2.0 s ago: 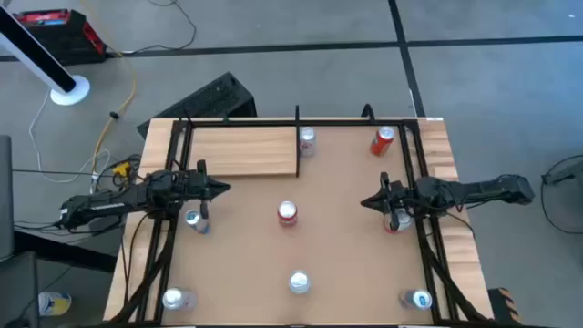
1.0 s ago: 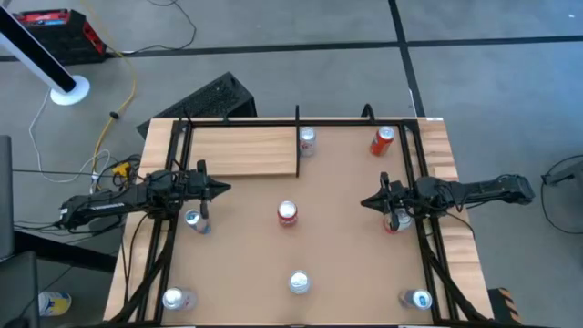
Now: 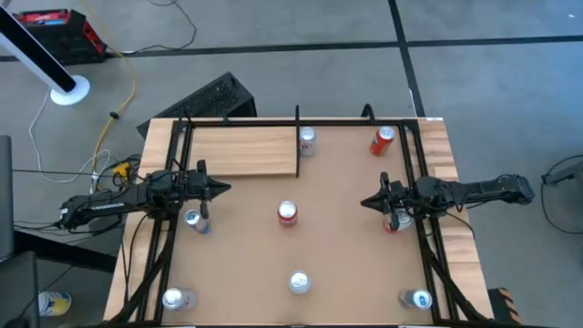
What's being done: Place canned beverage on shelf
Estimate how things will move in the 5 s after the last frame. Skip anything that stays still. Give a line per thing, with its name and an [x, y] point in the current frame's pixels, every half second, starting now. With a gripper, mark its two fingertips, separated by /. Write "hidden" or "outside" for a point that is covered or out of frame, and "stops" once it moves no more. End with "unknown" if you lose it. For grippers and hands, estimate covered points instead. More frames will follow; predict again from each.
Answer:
robot's right gripper: [361, 204]/[360, 202] [361, 204]/[360, 202] [361, 204]/[360, 202] [362, 195]/[362, 194] [356, 191]/[355, 189] [330, 200]/[330, 197] [286, 205]/[286, 192] [289, 213]/[290, 190] [289, 218]/[288, 196] [287, 220]/[287, 198] [287, 223]/[287, 201]

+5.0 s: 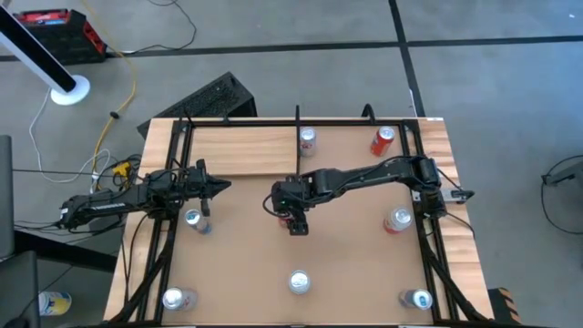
red cola can: [288, 214] [286, 211] [277, 188] [269, 159] [274, 154] [278, 151] stops
robot's right gripper: [287, 223]/[287, 201] [287, 218]/[287, 202] [273, 198]/[272, 181] [274, 145]/[277, 131] [276, 146]/[280, 133] [278, 150]/[281, 137] [278, 152]/[282, 135] [275, 151]/[279, 134] [273, 170]/[273, 159] [277, 155]/[277, 155] [276, 158]/[276, 158]

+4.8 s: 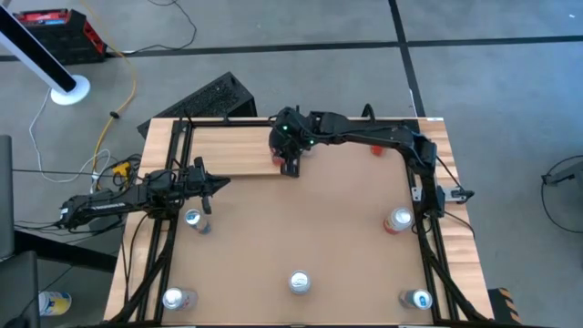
red cola can: [280, 152] [279, 151] [279, 149] [279, 146] [279, 145] [279, 145] [279, 145] [279, 145] [277, 142] [277, 139] [277, 136]
robot's right gripper: [275, 157]/[275, 157] [277, 154]/[277, 154] [279, 148]/[279, 148] [277, 141]/[277, 140] [274, 148]/[274, 148] [279, 147]/[279, 147] [280, 143]/[280, 143] [279, 146]/[279, 146] [276, 152]/[276, 152] [272, 147]/[272, 146] [276, 140]/[276, 140]

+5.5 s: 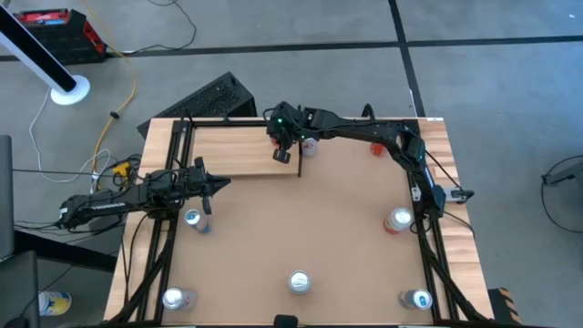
robot's right gripper: [274, 139]/[274, 139] [273, 133]/[273, 132] [272, 130]/[272, 129] [301, 123]/[301, 122] [379, 125]/[379, 125] [383, 127]/[392, 125] [373, 136]/[393, 130] [378, 131]/[398, 125] [378, 129]/[398, 125] [376, 137]/[395, 133] [375, 141]/[391, 137]

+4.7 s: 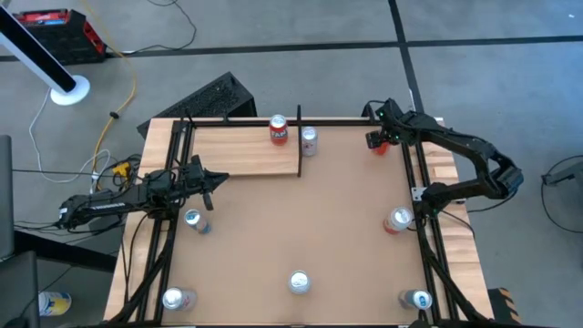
red cola can: [383, 141] [373, 144] [308, 140] [265, 159] [277, 149] [278, 153] stops
robot's right gripper: [376, 140]/[395, 136] [365, 142]/[380, 137] [310, 136]/[321, 120] [267, 160]/[269, 141] [278, 154]/[279, 138] [279, 158]/[281, 139] [279, 156]/[281, 136] [276, 153]/[282, 133] [285, 162]/[287, 151] [286, 160]/[286, 159] [281, 156]/[281, 155]

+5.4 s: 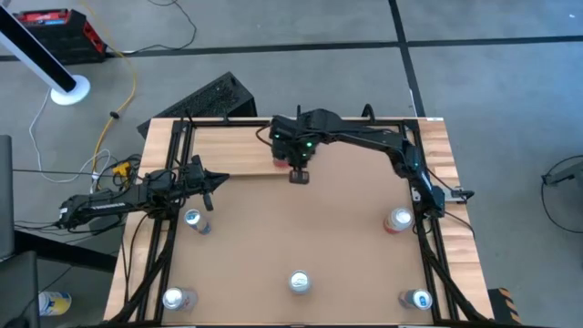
robot's right gripper: [292, 166]/[292, 166] [317, 174]/[317, 174] [323, 156]/[324, 155] [315, 138]/[319, 129] [312, 137]/[319, 122] [311, 138]/[315, 123] [310, 137]/[314, 121] [311, 138]/[315, 122] [309, 141]/[312, 125] stops

